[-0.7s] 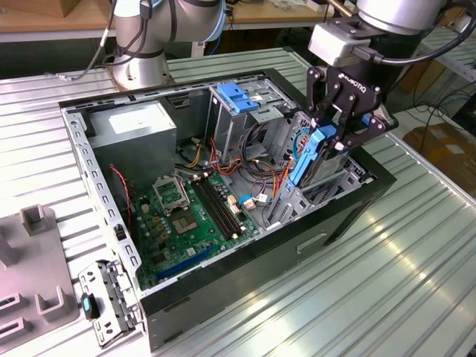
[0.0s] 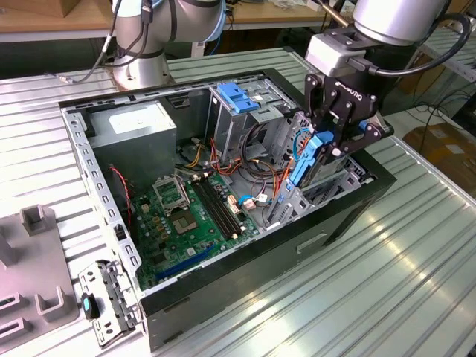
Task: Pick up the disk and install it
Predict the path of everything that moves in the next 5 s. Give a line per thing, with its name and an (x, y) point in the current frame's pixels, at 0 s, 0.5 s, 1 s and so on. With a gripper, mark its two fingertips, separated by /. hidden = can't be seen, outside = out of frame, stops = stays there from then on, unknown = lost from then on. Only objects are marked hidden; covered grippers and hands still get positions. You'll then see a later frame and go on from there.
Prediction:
hard disk in blue caddy: (322, 161) (320, 165) (318, 168) (317, 170) (313, 177) (309, 184) (305, 189) stops
gripper: (317, 149)/(329, 161) (315, 153)/(327, 164) (313, 156)/(325, 168) (313, 157)/(325, 169) (313, 157)/(325, 169) (313, 157)/(325, 169) (311, 156)/(327, 170) (312, 156)/(326, 170) (317, 162)/(320, 165) stops

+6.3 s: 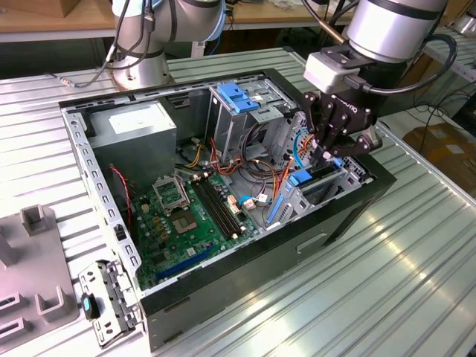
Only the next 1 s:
gripper: (321, 162)/(321, 162) (324, 161)/(325, 161) (331, 158)/(332, 158)

